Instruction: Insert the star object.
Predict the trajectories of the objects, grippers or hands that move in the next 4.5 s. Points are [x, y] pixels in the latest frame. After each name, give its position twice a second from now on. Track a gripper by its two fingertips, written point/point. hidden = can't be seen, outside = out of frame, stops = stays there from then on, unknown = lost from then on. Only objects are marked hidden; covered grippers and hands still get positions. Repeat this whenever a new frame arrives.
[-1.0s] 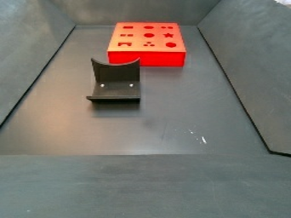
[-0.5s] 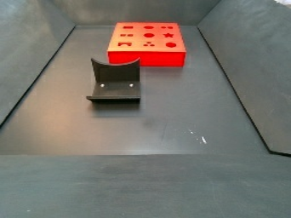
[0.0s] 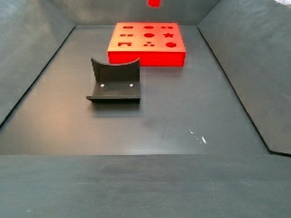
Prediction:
red star-shaped peg: [154, 2] [161, 9] [166, 14] [169, 17] [170, 18] [170, 19] [170, 19] [170, 20] [170, 20] [169, 23]
robot gripper: outside outside [163, 2]/[174, 7] [165, 4]/[175, 9] [165, 6]/[176, 10] [165, 6]/[176, 11] [165, 7]/[176, 12] [165, 7]/[176, 12] [165, 8]/[176, 12] [164, 12]/[175, 17]

